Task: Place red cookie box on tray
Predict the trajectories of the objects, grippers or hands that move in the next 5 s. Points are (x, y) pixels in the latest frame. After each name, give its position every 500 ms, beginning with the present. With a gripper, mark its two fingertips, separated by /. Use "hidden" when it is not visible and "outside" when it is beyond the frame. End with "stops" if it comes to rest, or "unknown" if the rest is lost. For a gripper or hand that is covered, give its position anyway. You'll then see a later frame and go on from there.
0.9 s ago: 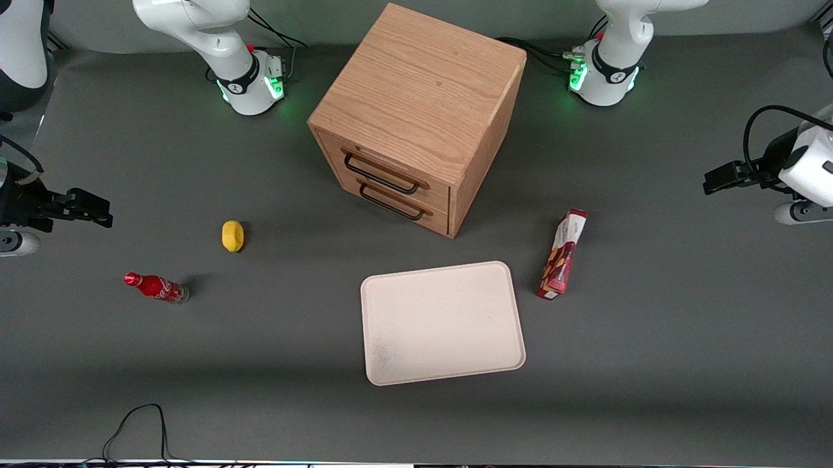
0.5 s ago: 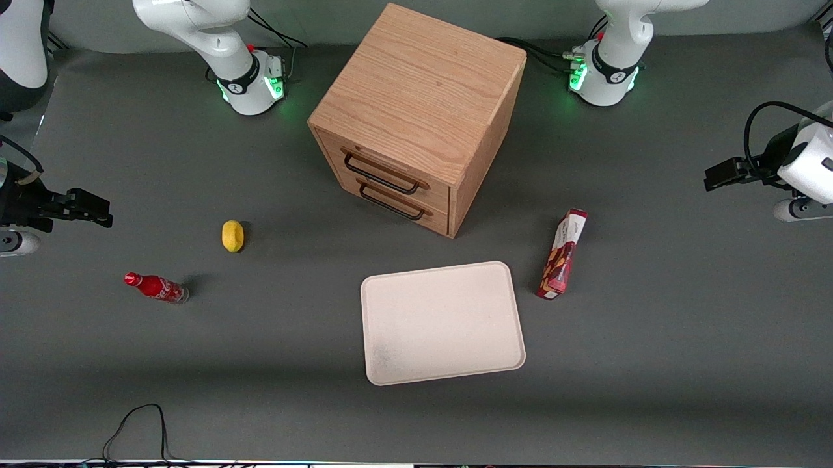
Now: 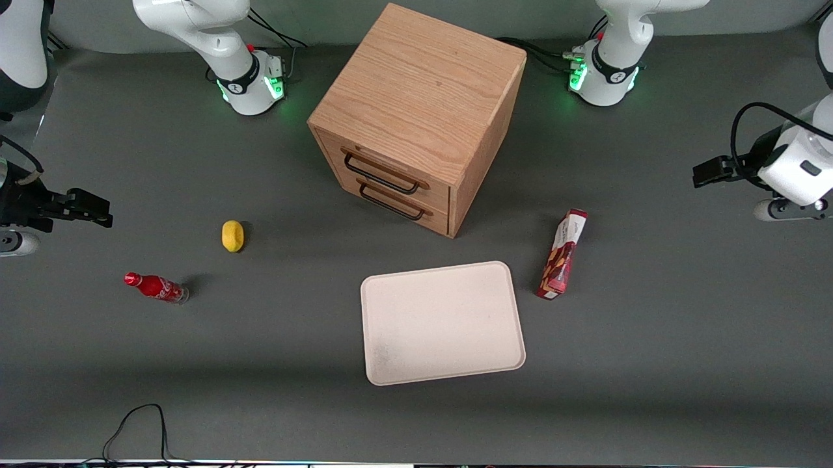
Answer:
red cookie box: (562, 255) (562, 255) (562, 255) (562, 255) (562, 255) (562, 255) (562, 254) (561, 252) (592, 220) (626, 195) (568, 230)
gripper: (696, 182)/(749, 178) (623, 174)/(675, 170) (609, 172)/(659, 171) (580, 210)/(622, 220) (551, 235)/(584, 248) (547, 243)/(578, 256) (556, 251)/(567, 255) (561, 253)/(562, 253) (593, 221)/(594, 222) (636, 187)/(638, 188) (570, 228)/(572, 227)

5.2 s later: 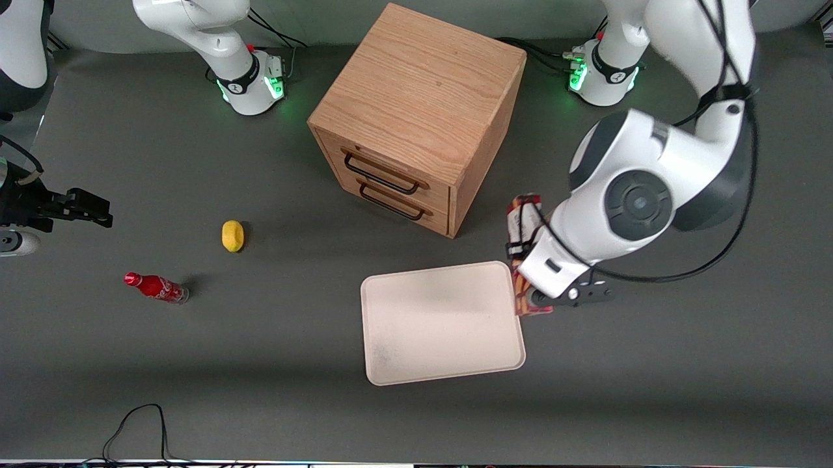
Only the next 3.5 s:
red cookie box: (528, 255) (511, 287) (507, 302) (506, 312) stops
gripper: (527, 257)/(529, 257) (510, 288)/(511, 287) (502, 304)/(503, 304) (505, 312)/(507, 312) (503, 314)/(512, 312) (494, 316)/(530, 310) (526, 291)/(567, 285) (613, 211)/(662, 202)

